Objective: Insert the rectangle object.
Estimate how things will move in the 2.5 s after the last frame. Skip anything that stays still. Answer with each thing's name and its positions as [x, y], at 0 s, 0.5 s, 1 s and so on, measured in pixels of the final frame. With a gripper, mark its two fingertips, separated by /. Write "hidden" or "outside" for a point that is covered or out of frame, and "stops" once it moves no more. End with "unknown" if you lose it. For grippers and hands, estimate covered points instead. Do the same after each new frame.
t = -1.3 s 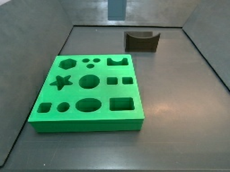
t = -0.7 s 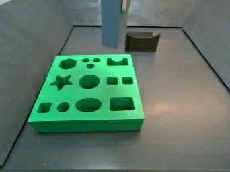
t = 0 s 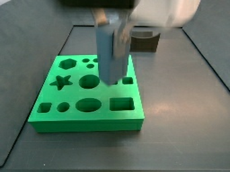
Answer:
blue rectangular block: [113, 51] [114, 62] [115, 74] [120, 81] [127, 82] [130, 94]
green shape sorting board: [89, 91] [89, 91] [89, 92] [89, 92] [90, 93] [96, 92]
white robot gripper: [103, 47]/[120, 57] [108, 56]/[118, 68] [113, 65]/[117, 79] [120, 72]/[120, 87] [127, 73]/[128, 88] [133, 87]/[134, 102]

